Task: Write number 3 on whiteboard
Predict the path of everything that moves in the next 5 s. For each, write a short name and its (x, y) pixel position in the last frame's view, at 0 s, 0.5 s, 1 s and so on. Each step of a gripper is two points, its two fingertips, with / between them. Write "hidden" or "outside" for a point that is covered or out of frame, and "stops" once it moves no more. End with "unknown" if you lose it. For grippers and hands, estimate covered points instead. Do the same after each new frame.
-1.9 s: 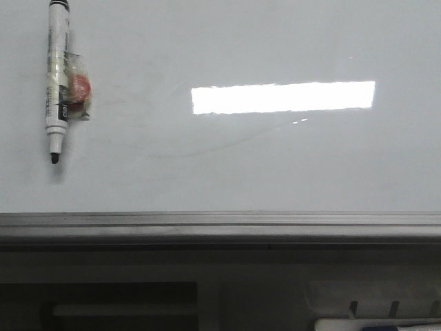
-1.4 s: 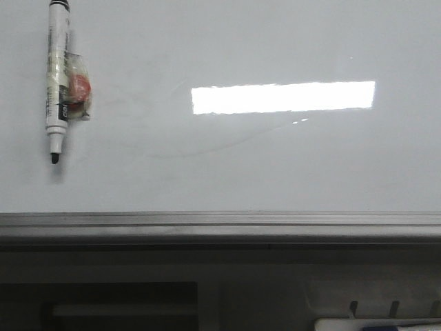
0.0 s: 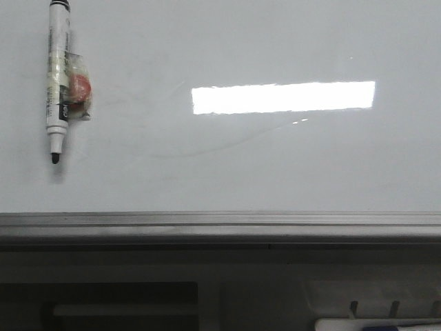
white marker with taped red magnet: (58, 81) (58, 81) (58, 81) (58, 81) (58, 81) (58, 81) (58, 81) (58, 81) (60, 82) (64, 82) (73, 84)
left gripper: outside outside outside outside outside outside outside outside (58, 77)/(26, 61) (78, 97)/(39, 66) (95, 117)/(55, 80)

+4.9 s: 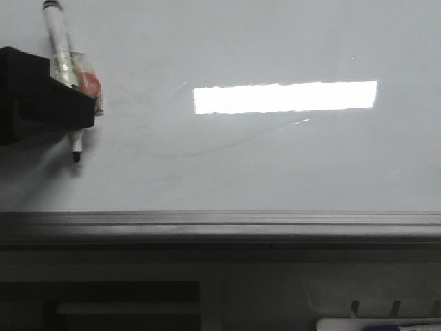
white marker with taped red magnet: (67, 83) (98, 91) (147, 75) (154, 74) (150, 77) (147, 78) (146, 74) (178, 38) (193, 0) (195, 3) (240, 7)
left gripper: (94, 112)/(50, 70) (101, 137)/(78, 119) (135, 134)/(118, 98) (139, 138)/(122, 96) (135, 146)/(116, 103) (134, 148)/(117, 107) (117, 130)/(88, 86) (45, 50)/(10, 17) outside outside outside
right gripper: outside outside outside outside (131, 107)/(155, 86) (129, 95)/(153, 78) (147, 58)/(170, 49) (183, 22)/(203, 17) outside outside outside

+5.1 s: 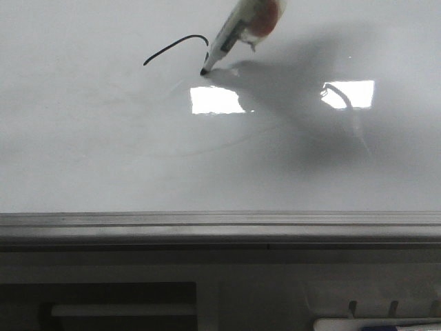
white marker with taped red magnet: (249, 8) (220, 45) (191, 82) (156, 78) (131, 70) (123, 58) (100, 42) (74, 70) (65, 116) (71, 110) (72, 105)
left gripper: outside outside outside (94, 121)/(70, 48) (126, 138)/(90, 69) (138, 133)/(97, 79) (121, 103)/(79, 71) (102, 117)/(61, 72) (91, 153)/(54, 81) (91, 132)/(56, 91) (85, 104)/(48, 110)
right gripper: outside outside (185, 71)/(205, 63) (159, 52)/(180, 45) (134, 41)/(158, 33) (125, 27)/(150, 21) outside outside outside outside outside

